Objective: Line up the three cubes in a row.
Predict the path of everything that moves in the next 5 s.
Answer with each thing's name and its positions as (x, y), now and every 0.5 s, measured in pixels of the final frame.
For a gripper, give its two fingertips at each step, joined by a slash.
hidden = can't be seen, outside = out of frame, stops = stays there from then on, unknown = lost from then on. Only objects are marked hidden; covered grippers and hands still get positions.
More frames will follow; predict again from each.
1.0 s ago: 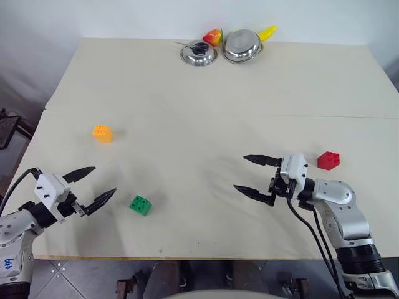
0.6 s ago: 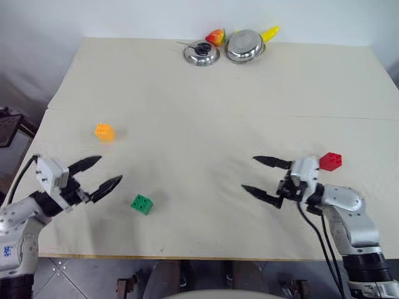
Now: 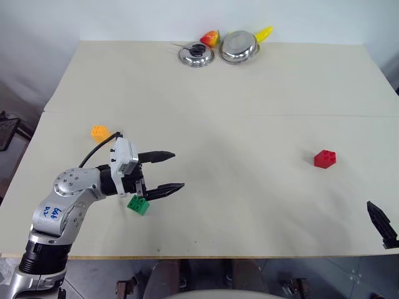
red cube: (325, 159) (322, 156) (327, 157) (288, 166) (265, 162) (261, 161) (262, 162) (264, 163) (264, 162) (268, 163) (270, 164)
green cube: (138, 205) (135, 206) (137, 205) (132, 207) (133, 207) (132, 207) (133, 207) (135, 206) (164, 193) (227, 161) (235, 162)
orange cube: (100, 134) (97, 136) (99, 134) (91, 137) (93, 136) (91, 137) (93, 136) (96, 135) (95, 135) (99, 134) (102, 132)
left gripper: (175, 154)/(185, 184) (174, 153)/(184, 182) (170, 153)/(182, 181) (165, 153)/(177, 181) (160, 155)/(173, 183) (124, 166)/(142, 188) (80, 188)/(101, 209) (111, 194)/(119, 222) (167, 179)/(166, 203) (227, 152)/(228, 168) (233, 155)/(234, 169)
right gripper: (398, 199)/(368, 201) (368, 157)/(340, 159) (334, 156)/(315, 159) (290, 160)/(283, 175) (266, 156)/(263, 171) (264, 153)/(265, 180) (271, 164)/(273, 198) (276, 181)/(280, 216) (294, 185)/(295, 219) (312, 186)/(308, 218) (325, 181)/(312, 212)

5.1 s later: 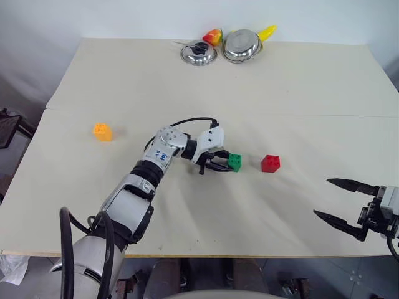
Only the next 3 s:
green cube: (234, 163) (229, 161) stops
orange cube: (103, 132) (99, 133) (96, 135) (97, 135) (95, 136) (117, 140) (187, 164)
left gripper: (233, 156)/(234, 169) (224, 154)/(224, 178) (166, 146)/(176, 162) (107, 141)/(129, 149) (81, 134)/(107, 135) (109, 140)/(125, 143) (186, 157)/(189, 172)
right gripper: (326, 180)/(313, 211) (331, 171)/(314, 200) (308, 158)/(293, 188) (288, 151)/(275, 183) (277, 149)/(265, 181) (285, 156)/(270, 186) (308, 172)/(291, 201)

